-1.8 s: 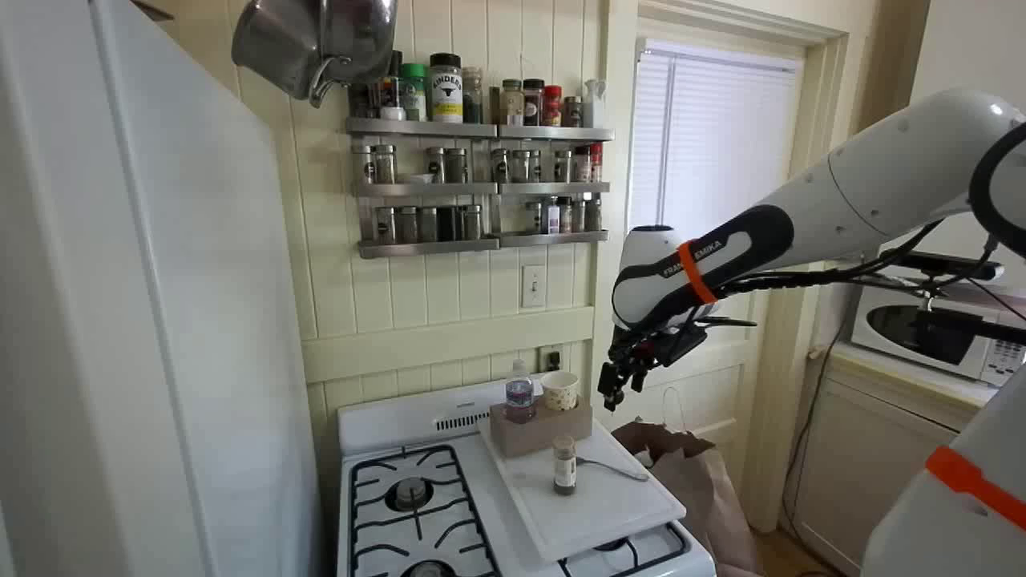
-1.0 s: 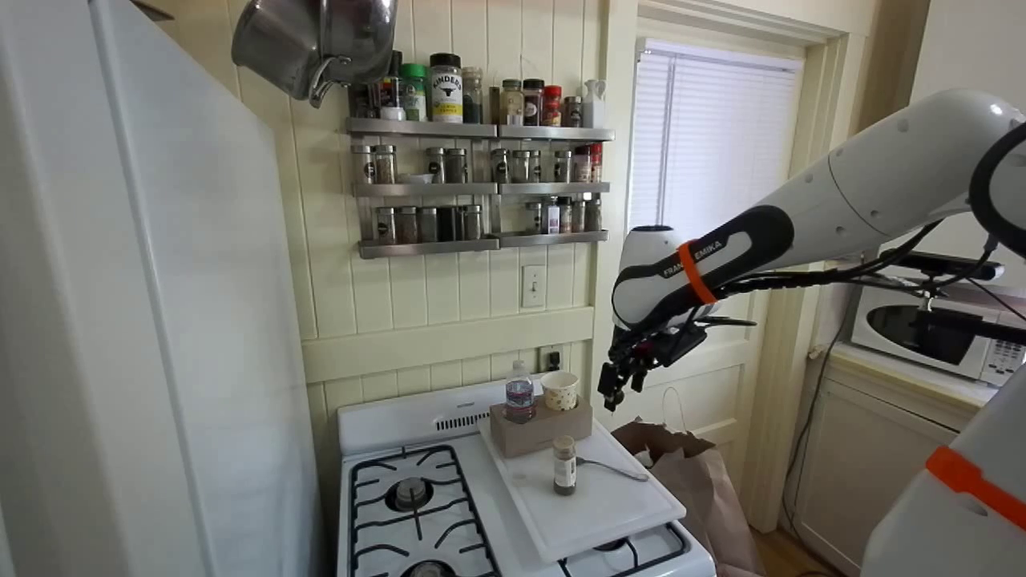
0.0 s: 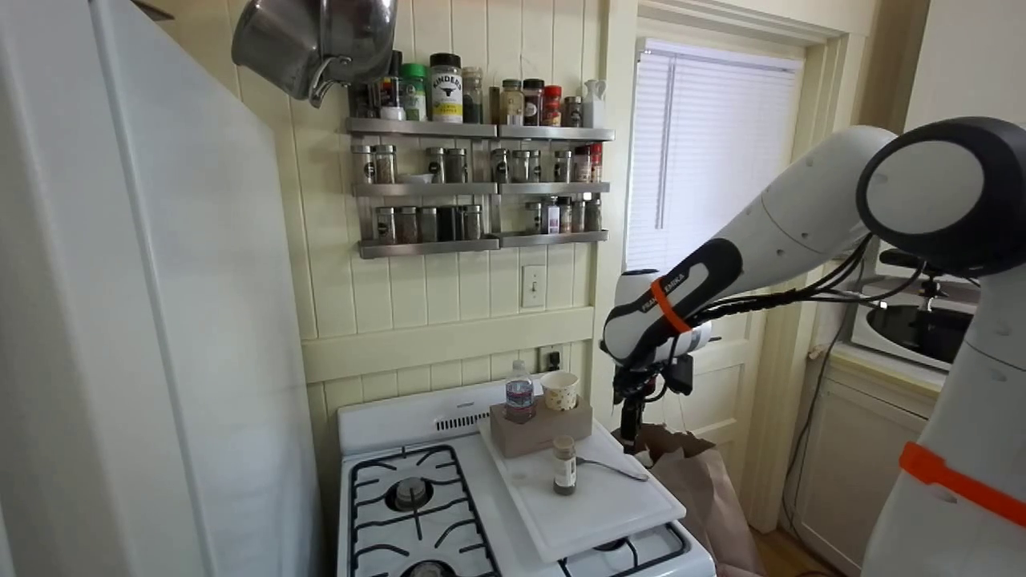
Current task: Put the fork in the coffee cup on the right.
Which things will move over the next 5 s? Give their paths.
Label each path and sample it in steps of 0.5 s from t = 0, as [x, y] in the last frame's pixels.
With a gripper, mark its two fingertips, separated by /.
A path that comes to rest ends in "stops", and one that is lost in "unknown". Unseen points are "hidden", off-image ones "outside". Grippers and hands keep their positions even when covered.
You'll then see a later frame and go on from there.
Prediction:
silver fork: [611, 466] [611, 466] [611, 466] [608, 463] [606, 466] [606, 466] [606, 466] [606, 466] [606, 466] [599, 455] [585, 423]
gripper: [636, 429]/[630, 454] [624, 449]/[617, 474] [608, 448]/[603, 463] [597, 457]/[597, 458] [599, 452]/[596, 461] [597, 442]/[593, 457] [596, 448]/[593, 460] [592, 451]/[589, 462] [593, 464]/[591, 468] [584, 451]/[583, 454] [573, 423]/[572, 426]

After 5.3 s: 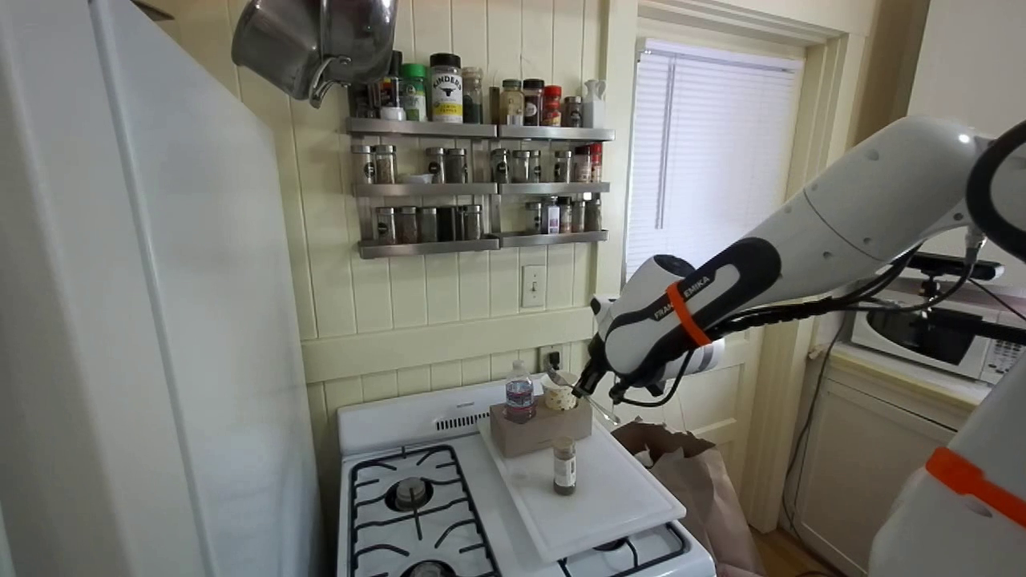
silver fork: [582, 396] [566, 362] [561, 327] [572, 327] [567, 329] [562, 331] [557, 335] [551, 346] [551, 350] [549, 360] [546, 373]
gripper: [576, 393]/[575, 396] [561, 359]/[559, 361] [558, 326]/[555, 328] [568, 325]/[566, 326] [566, 329]/[563, 331] [559, 325]/[556, 326] [555, 335]/[553, 336] [549, 349]/[547, 350] [549, 352]/[547, 354] [550, 371]/[548, 373] [548, 374]/[540, 378]

